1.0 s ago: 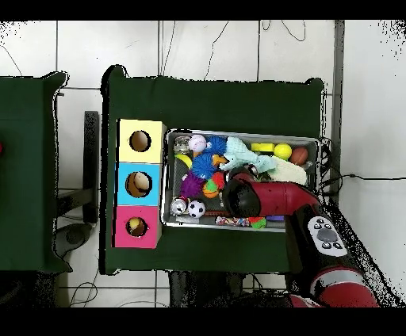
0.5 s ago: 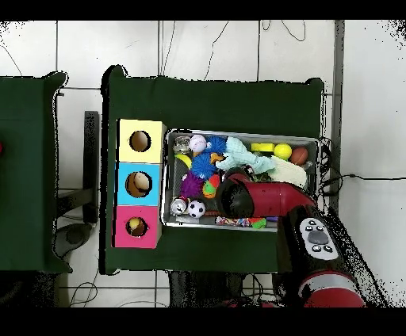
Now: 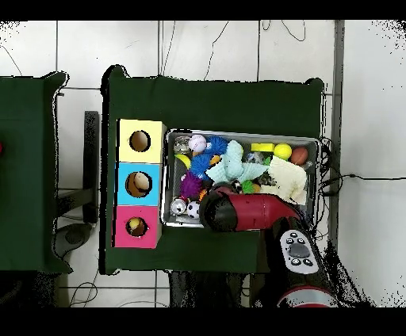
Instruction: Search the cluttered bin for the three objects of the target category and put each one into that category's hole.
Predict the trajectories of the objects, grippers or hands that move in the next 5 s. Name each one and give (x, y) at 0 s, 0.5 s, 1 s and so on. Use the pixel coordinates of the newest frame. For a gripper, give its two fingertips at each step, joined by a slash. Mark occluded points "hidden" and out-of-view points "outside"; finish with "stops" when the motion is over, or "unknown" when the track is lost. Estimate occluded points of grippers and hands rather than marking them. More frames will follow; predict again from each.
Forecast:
light blue cloth: (235, 167) (233, 171) (230, 172) (217, 178) (216, 176) (219, 174) (225, 169) (249, 160) (249, 156) (244, 156) (234, 158)
orange plush toy: (216, 160) (218, 163) (218, 164) (218, 164) (218, 163) (220, 161) (224, 157) (256, 150) (256, 145) (250, 145) (242, 147)
yellow smiley ball: hidden (237, 149) (237, 149) (237, 149) (237, 149) (237, 149) (237, 149) (246, 148) (242, 148) (239, 148) (235, 148)
green spiky ball: (247, 188) (246, 190) (245, 190) (240, 187) (240, 185) (242, 185) (247, 182) hidden hidden hidden (252, 175)
small red ball: hidden hidden hidden (249, 174) (249, 174) (251, 174) (254, 174) hidden hidden hidden (261, 173)
gripper: (222, 186)/(233, 182) (223, 190)/(235, 187) (220, 192)/(231, 189) (203, 195)/(215, 192) (200, 190)/(211, 187) (208, 186)/(219, 184) (215, 182)/(226, 181) (239, 168)/(250, 167) (239, 164)/(250, 163) (234, 164)/(245, 162) (219, 170)/(230, 167)

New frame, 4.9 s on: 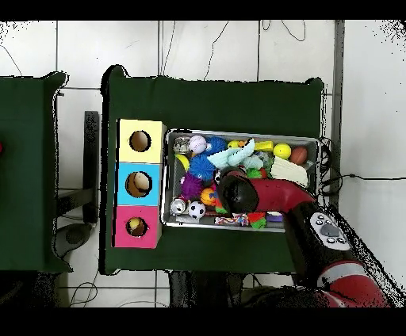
light blue cloth: (235, 158) (227, 161) (226, 163) (227, 165) (231, 170) (234, 178) (239, 183) (233, 181) stops
blue spiky ball: (202, 167) (191, 165) stops
gripper: (222, 168)/(233, 166) (210, 171)/(221, 168) (207, 174)/(219, 172) (209, 175)/(221, 174) (215, 190)/(227, 190) (241, 198)/(254, 200) (255, 199)/(267, 202) (246, 194)/(257, 196) (242, 184)/(254, 185) (263, 179)/(275, 181) (287, 197)/(300, 198)

